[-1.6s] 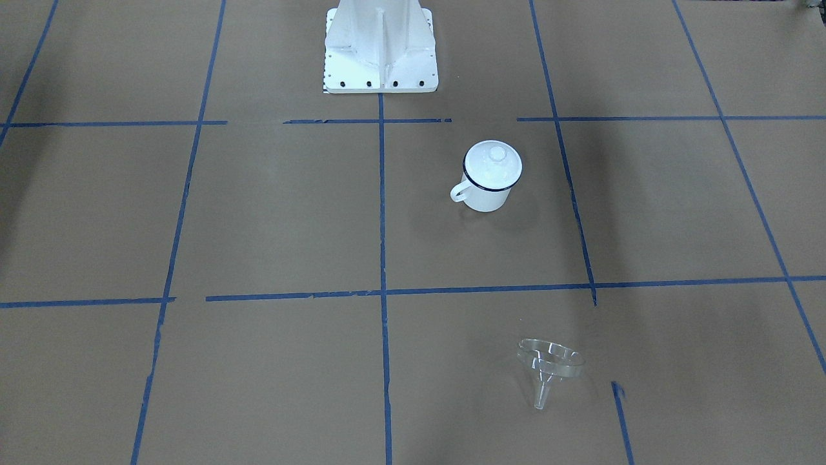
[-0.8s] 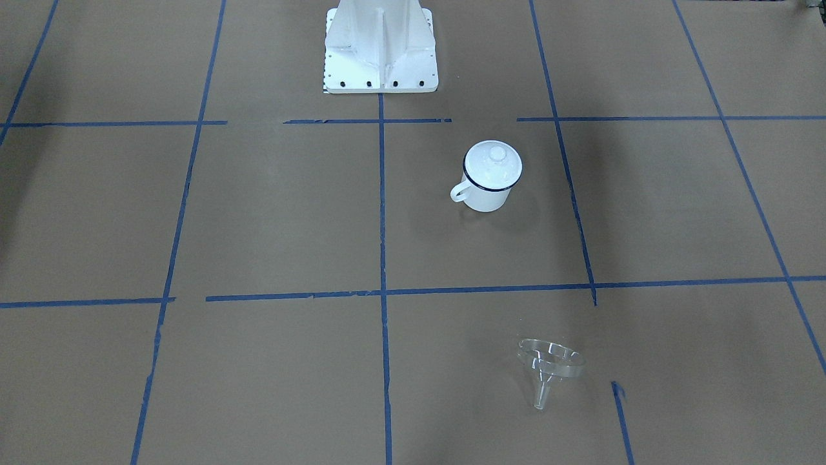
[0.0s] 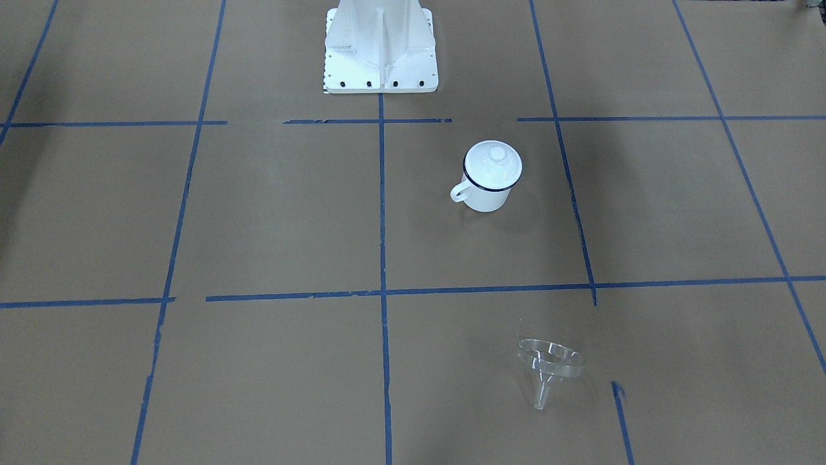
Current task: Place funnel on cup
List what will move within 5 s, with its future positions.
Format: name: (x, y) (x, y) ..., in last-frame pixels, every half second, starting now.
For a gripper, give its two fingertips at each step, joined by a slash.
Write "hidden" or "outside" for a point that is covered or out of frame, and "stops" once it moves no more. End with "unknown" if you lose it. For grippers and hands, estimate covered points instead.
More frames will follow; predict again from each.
robot's left gripper: outside outside outside outside outside/(819, 197) (722, 181)/(672, 178) (569, 163)/(525, 163) (520, 152)/(478, 155) (513, 153)/(479, 157) (509, 153)/(480, 156) (503, 154)/(487, 156)

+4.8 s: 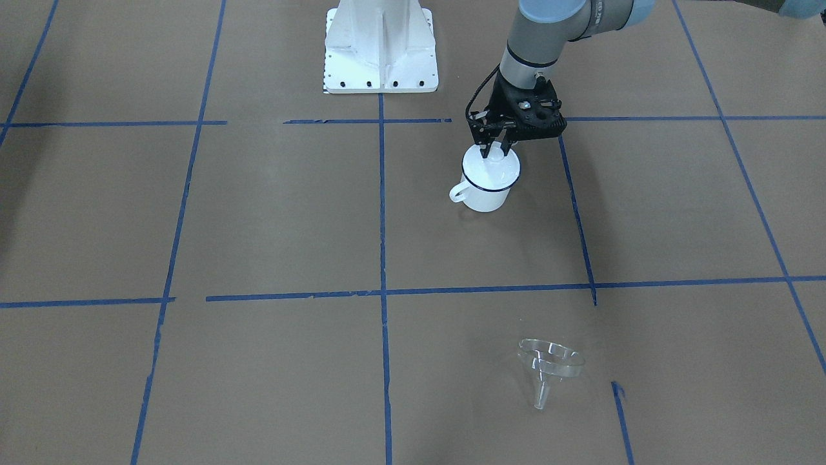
white round lid: (492, 165) (523, 160) (553, 155) (559, 156) (546, 162) stops
robot's left gripper: (503, 155)/(486, 156) (514, 148)/(497, 150) (571, 134)/(554, 133) (567, 147)/(552, 147) (556, 152)/(542, 152) (559, 154)/(540, 154) (583, 164)/(545, 166) (572, 230)/(552, 239) (549, 303)/(545, 324) (548, 337)/(549, 363) (556, 365)/(557, 377)

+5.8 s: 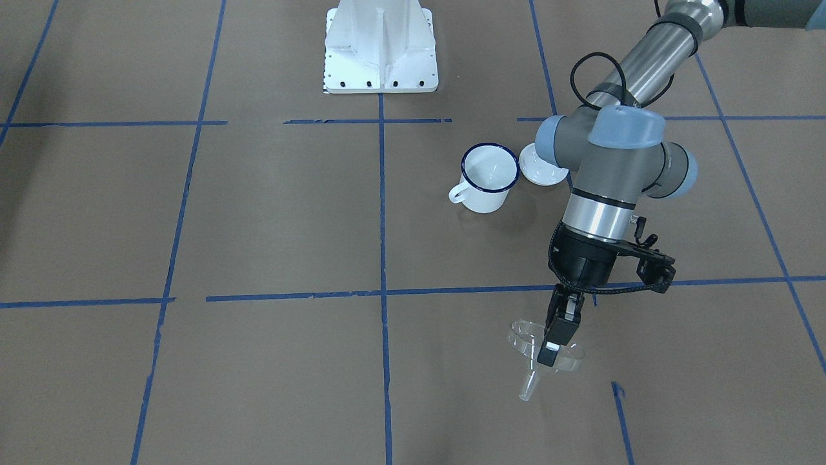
clear funnel: (542, 354) (528, 272) (514, 190) (503, 154) (497, 158) (494, 162) stops
robot's left gripper: (548, 360)/(548, 361) (514, 266)/(513, 267) (490, 175)/(488, 176) (478, 150)/(476, 151) (474, 163)/(472, 163) (474, 168)/(472, 169) (473, 174)/(468, 175) (498, 158)/(458, 167) (605, 171)/(550, 167) (811, 200)/(748, 189) outside

